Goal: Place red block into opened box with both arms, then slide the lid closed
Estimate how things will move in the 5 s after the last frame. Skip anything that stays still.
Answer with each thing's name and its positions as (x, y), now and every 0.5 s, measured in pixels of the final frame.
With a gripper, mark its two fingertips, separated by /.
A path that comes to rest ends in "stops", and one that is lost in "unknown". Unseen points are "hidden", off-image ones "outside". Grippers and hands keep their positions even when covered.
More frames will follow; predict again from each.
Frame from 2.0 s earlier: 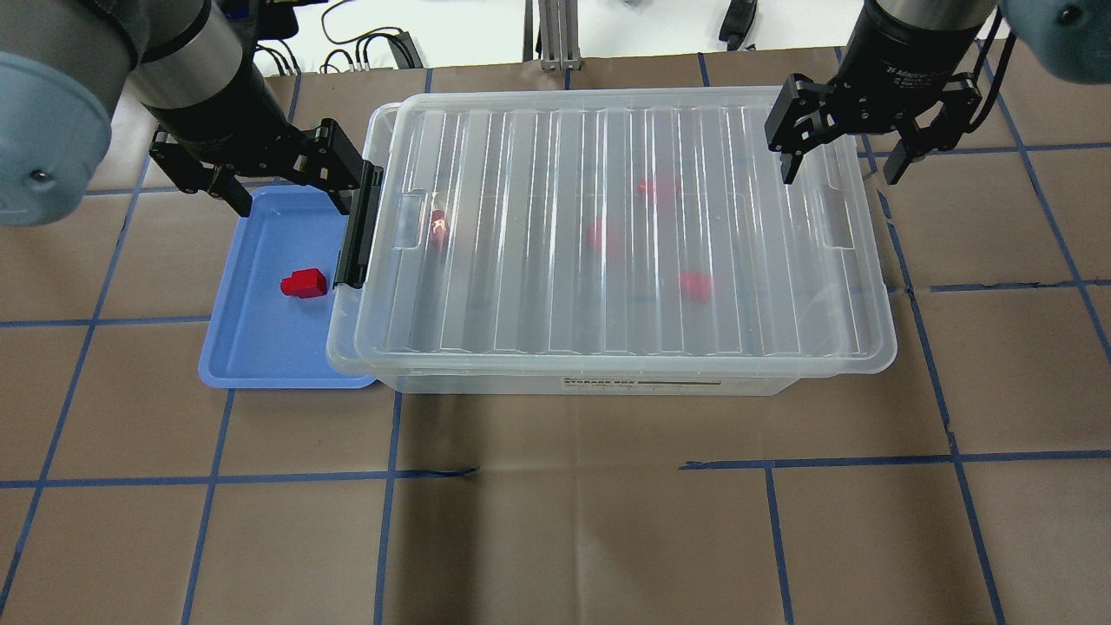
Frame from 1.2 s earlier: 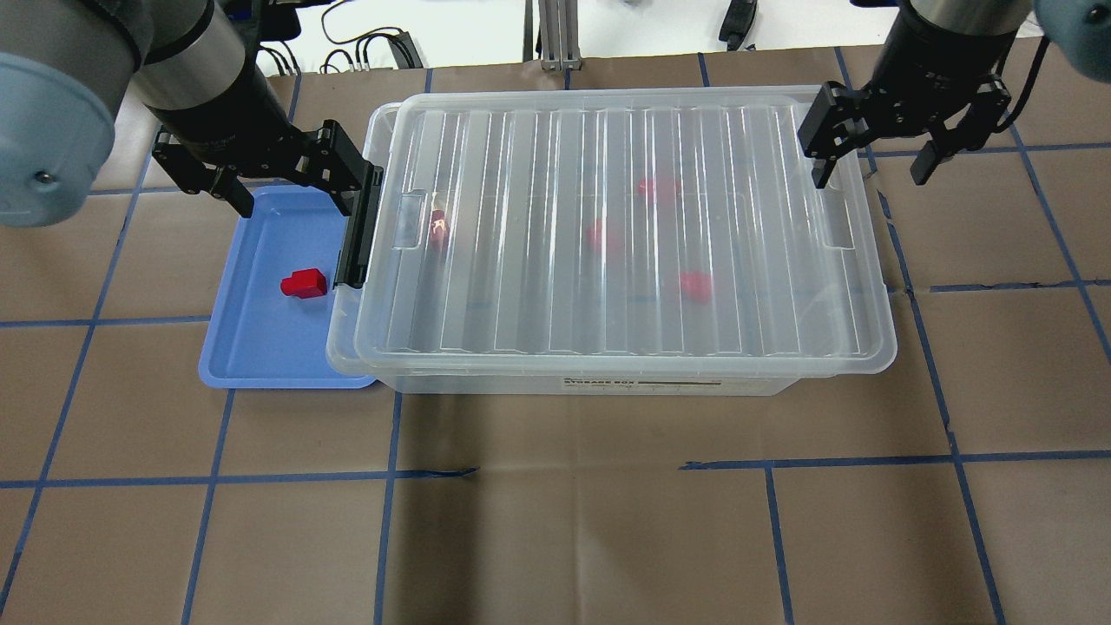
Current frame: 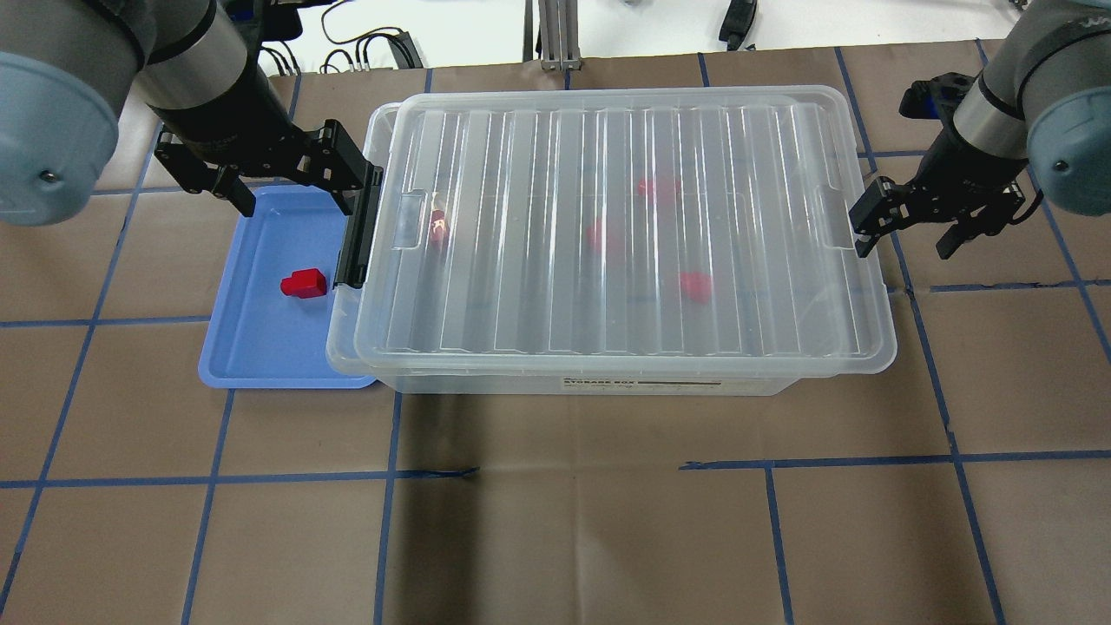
clear plastic lid: (625, 227) (631, 226) (656, 226) (703, 227) (747, 228) (789, 229) (807, 229) (819, 229) stops
red block: (304, 283) (304, 283) (304, 283) (304, 283) (304, 283) (304, 283) (304, 283) (304, 283) (304, 285) (299, 278) (291, 245)
robot's left gripper: (257, 209)/(347, 206) (254, 207)/(344, 206) (238, 198)/(320, 217) (213, 200)/(263, 243) (216, 195)/(226, 251) (256, 207)/(249, 260) (285, 228)/(277, 277) (303, 262)/(294, 309) (307, 274)/(302, 309) (304, 274)/(302, 293) (279, 234)/(276, 255)
robot's right gripper: (863, 250)/(939, 252) (863, 227)/(935, 221) (881, 230)/(951, 216) (936, 239)/(1010, 221) (981, 244)/(1056, 227) (1027, 251)/(1108, 236) (1058, 255)/outside (1067, 231)/outside (965, 199)/(1065, 202) (832, 170)/(932, 184) (798, 182)/(897, 191)

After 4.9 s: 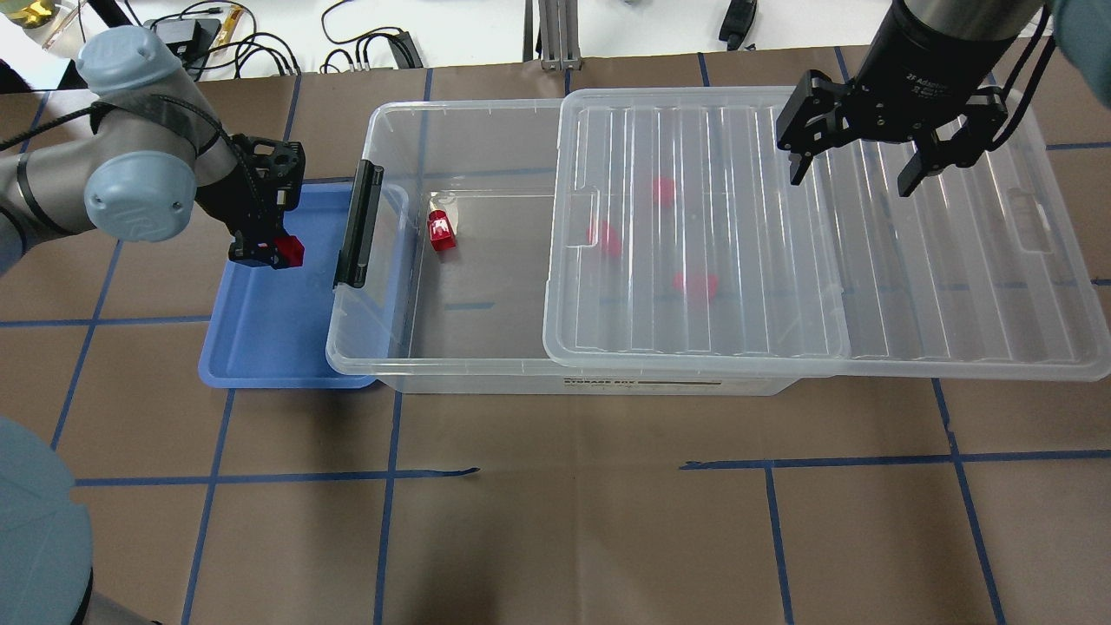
red block: (283, 252) (319, 222) (371, 214) (441, 249) (471, 275) (474, 281) stops
robot's left gripper: (286, 245)/(283, 265) (288, 205)/(287, 229) (376, 201)/(376, 225) (449, 241)/(448, 263) (475, 267)/(473, 287) (479, 274)/(478, 295) (473, 242)/(471, 292) (431, 211)/(439, 269) (388, 188)/(429, 241) (316, 190)/(389, 218) (264, 209)/(353, 212)
robot's right gripper: (798, 179)/(898, 190) (802, 186)/(902, 193) (804, 185)/(903, 193) (804, 181)/(904, 188) (801, 182)/(900, 187) (804, 183)/(902, 188) (806, 183)/(905, 188) (830, 180)/(928, 183) (986, 200)/(1085, 202) outside outside

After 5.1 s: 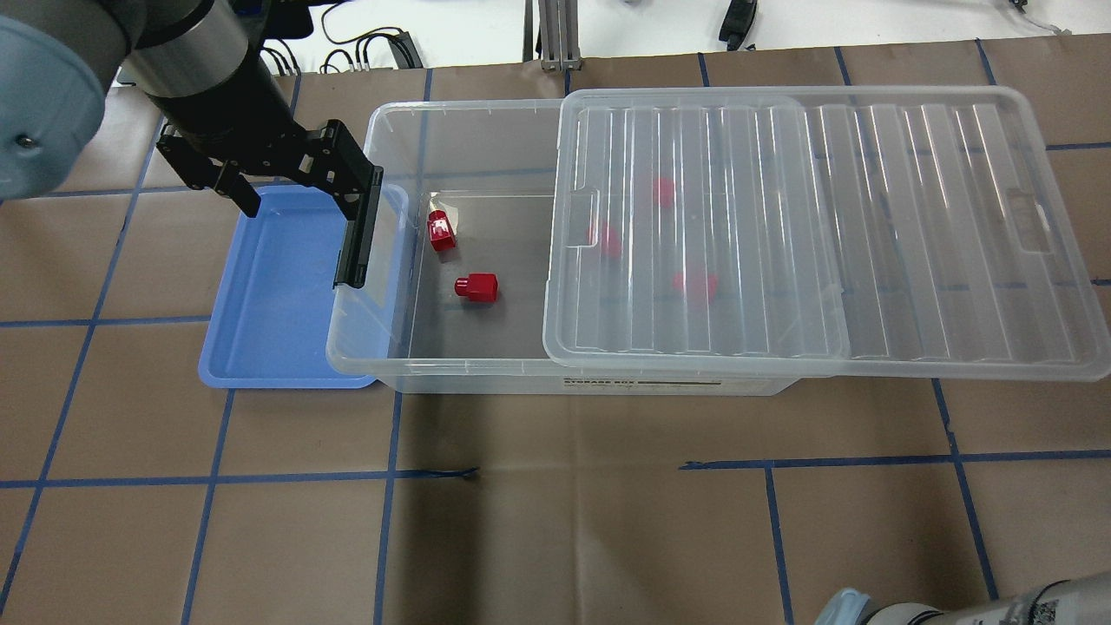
clear plastic lid: (819, 229) (819, 229) (777, 229) (737, 233) (713, 231) (680, 228) (648, 227) (628, 227) stops
robot's right gripper: outside (1079, 247)/outside (1036, 248)/outside (994, 269)/(1072, 276) (969, 265)/(1047, 271) (937, 256)/(1015, 263) (905, 250)/(982, 258) (885, 247)/(963, 255) (887, 224)/(969, 230) (901, 161)/(994, 169) (817, 143)/(914, 148)

